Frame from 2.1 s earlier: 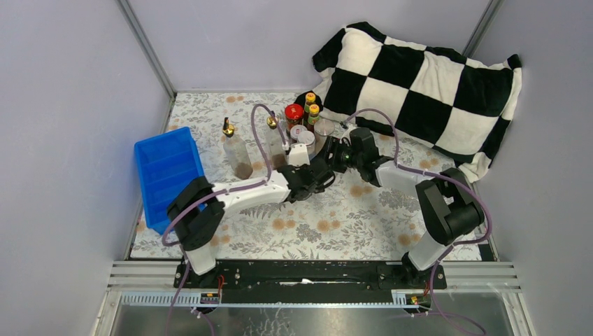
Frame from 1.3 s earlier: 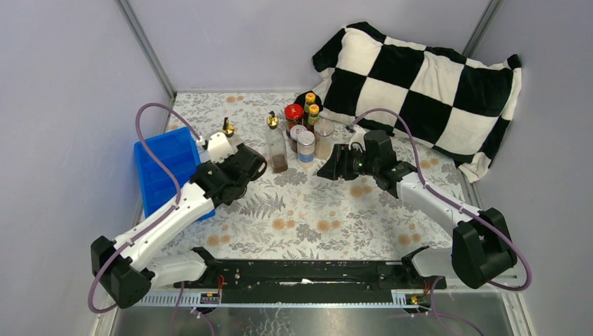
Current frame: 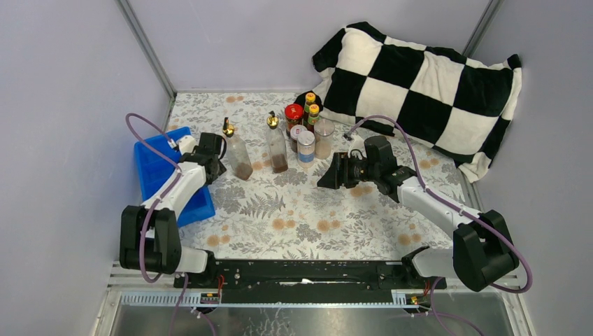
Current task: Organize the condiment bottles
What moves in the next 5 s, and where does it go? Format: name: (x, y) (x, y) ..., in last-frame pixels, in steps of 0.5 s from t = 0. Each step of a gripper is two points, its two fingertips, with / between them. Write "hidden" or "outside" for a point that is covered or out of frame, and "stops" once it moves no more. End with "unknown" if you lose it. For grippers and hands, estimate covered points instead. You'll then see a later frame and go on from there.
blue divided bin: (173, 178) (174, 170) (177, 167) (178, 167) (170, 149) (158, 132) (154, 103) (189, 77) (240, 62) (296, 99) (312, 151)
robot's left gripper: (194, 187)/(212, 173) (194, 186)/(208, 175) (210, 175)/(211, 175) (208, 169)/(208, 168) (197, 147)/(198, 147) (187, 133)/(188, 133) (180, 110)/(180, 110) (211, 88)/(212, 88) (246, 95)/(247, 95) (283, 137)/(284, 138) (307, 182)/(307, 183)
robot's right gripper: (318, 184)/(328, 182) (317, 183)/(327, 182) (317, 184)/(326, 183) (316, 184)/(325, 183) (316, 184)/(325, 183) (316, 185)/(324, 184) (317, 183)/(325, 182) (320, 141)/(330, 137) (341, 128)/(355, 123) (352, 126)/(368, 122) (389, 106)/(409, 101)

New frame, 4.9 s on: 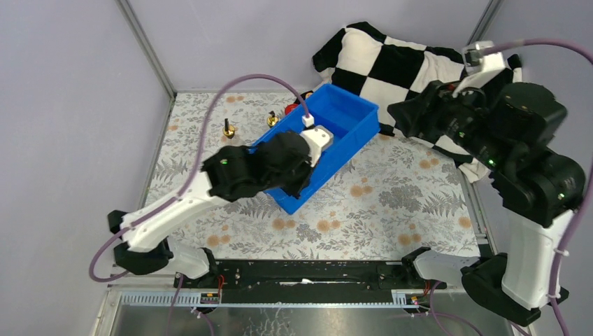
blue divided bin: (315, 147) (310, 163) (316, 163) (321, 155) (315, 182) (304, 199) (302, 200) (302, 199) (304, 200) (304, 200) (298, 186)
robot's left gripper: (307, 180)/(308, 180) (317, 202)/(318, 202) (312, 204)/(312, 204) (317, 200)/(317, 200) (312, 234)/(313, 234) (306, 247)/(306, 248) (303, 235)/(305, 236) (302, 240)/(312, 250) (292, 223)/(305, 231) (274, 214)/(288, 218) (273, 213)/(286, 216)
robot's right gripper: (386, 105)/(406, 100) (375, 130)/(393, 126) (366, 142)/(383, 138) (363, 142)/(380, 138) (366, 143)/(383, 138) (364, 152)/(380, 148) (359, 157)/(374, 152) (352, 168)/(369, 165) (346, 165)/(362, 162) (341, 170)/(356, 166) (346, 178)/(349, 177)

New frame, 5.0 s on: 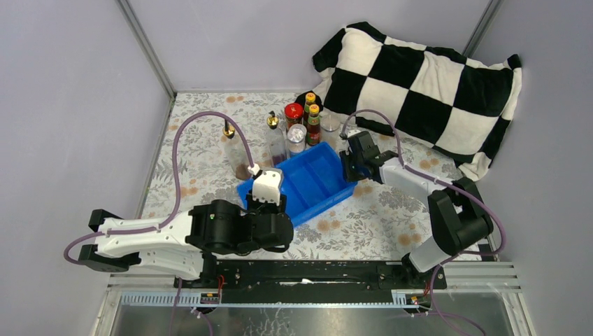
glass bottle with gold spout: (276, 146) (267, 131) stops
robot's left gripper: (273, 213)/(286, 216) (274, 216)/(286, 219) (274, 216)/(286, 219) (272, 215)/(284, 217) (262, 206)/(285, 209) (281, 203)/(312, 211) (273, 162)/(302, 164) (233, 142)/(259, 136) (219, 145)/(242, 140) (225, 145)/(245, 140) (224, 147)/(244, 142)
robot's right gripper: (345, 177)/(350, 176) (351, 189)/(353, 189) (354, 195)/(356, 195) (353, 198)/(356, 198) (354, 202)/(356, 202) (347, 201)/(360, 202) (345, 189)/(363, 189) (347, 185)/(365, 185) (346, 186)/(364, 185) (344, 190)/(362, 189) (344, 193)/(361, 192)

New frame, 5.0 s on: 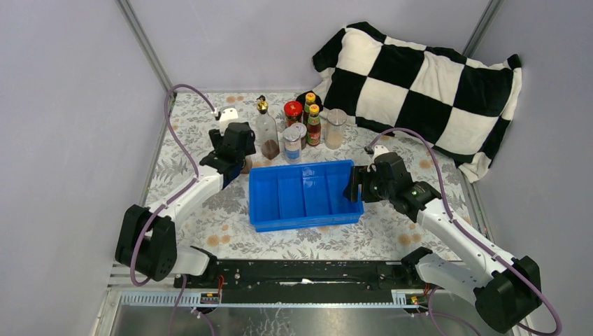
glass bottle with gold spout: (238, 148) (239, 147) (239, 149) (244, 151) (250, 150) hidden hidden hidden hidden hidden (266, 170)
robot's left gripper: (224, 146)/(244, 141) (229, 141)/(245, 137) (230, 148)/(246, 144) (224, 149)/(241, 144) (235, 142)/(253, 138) (252, 159)/(270, 156) (252, 171)/(269, 168) (249, 164)/(266, 161) (254, 163)/(271, 161) (256, 161)/(284, 158) (246, 153)/(277, 146)
robot's right gripper: (344, 193)/(361, 192) (344, 195)/(362, 193) (344, 198)/(361, 196) (343, 198)/(360, 196) (342, 198)/(358, 196) (341, 200)/(357, 199) (341, 203)/(356, 201) (340, 202)/(355, 200) (339, 202)/(355, 200) (340, 202)/(356, 201) (323, 146)/(340, 140)

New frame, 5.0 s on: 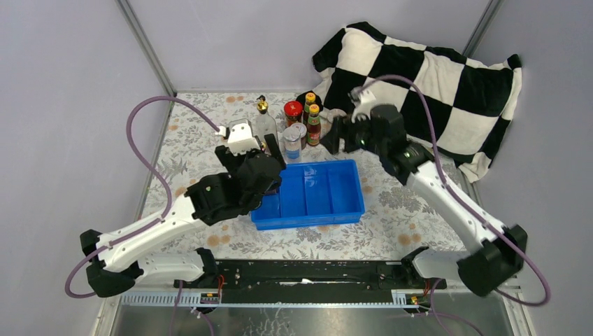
glass bottle with gold spout: (267, 131) (267, 131) (265, 132) (265, 132) (266, 130) (266, 127) (265, 123) (265, 108) (280, 83) (318, 112) (329, 173)
robot's left gripper: (245, 153)/(276, 146) (234, 154)/(266, 146) (230, 152)/(261, 144) (226, 152)/(258, 145) (225, 153)/(257, 146) (224, 153)/(256, 146) (221, 154)/(253, 146) (219, 154)/(251, 146) (218, 154)/(250, 146) (220, 149)/(252, 141) (221, 145)/(253, 138)
robot's right gripper: (320, 141)/(337, 136) (285, 123)/(298, 114) (262, 123)/(271, 110) (257, 134)/(267, 120) (255, 137)/(267, 122) (255, 130)/(263, 121) (253, 127)/(262, 118) (253, 113)/(262, 102) (264, 81)/(276, 67) (316, 117)/(331, 101) (318, 173)/(327, 158)

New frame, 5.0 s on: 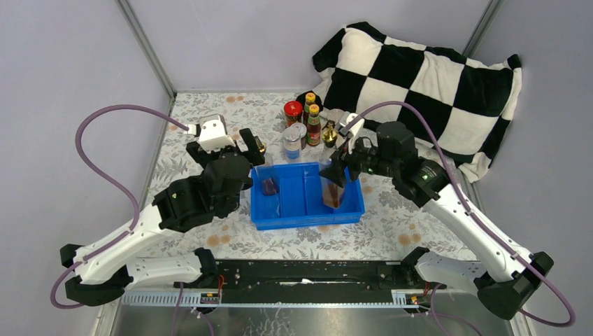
glass bottle with gold spout: (332, 172) (299, 185) (282, 184) (265, 182) (264, 188) stops
robot's left gripper: (221, 145)/(254, 138) (218, 144)/(251, 137) (216, 144)/(249, 137) (216, 147)/(249, 140) (217, 147)/(249, 140) (216, 148)/(248, 141) (214, 147)/(246, 140) (211, 131)/(246, 123) (197, 101)/(229, 91) (208, 118)/(237, 111) (207, 123)/(236, 116)
robot's right gripper: (319, 172)/(328, 157) (285, 196)/(288, 179) (263, 191)/(264, 174) (253, 189)/(254, 173) (257, 197)/(258, 181) (254, 197)/(256, 176) (260, 192)/(265, 169) (281, 147)/(303, 131) (291, 132)/(313, 124) (283, 139)/(304, 129) (284, 137)/(297, 130)

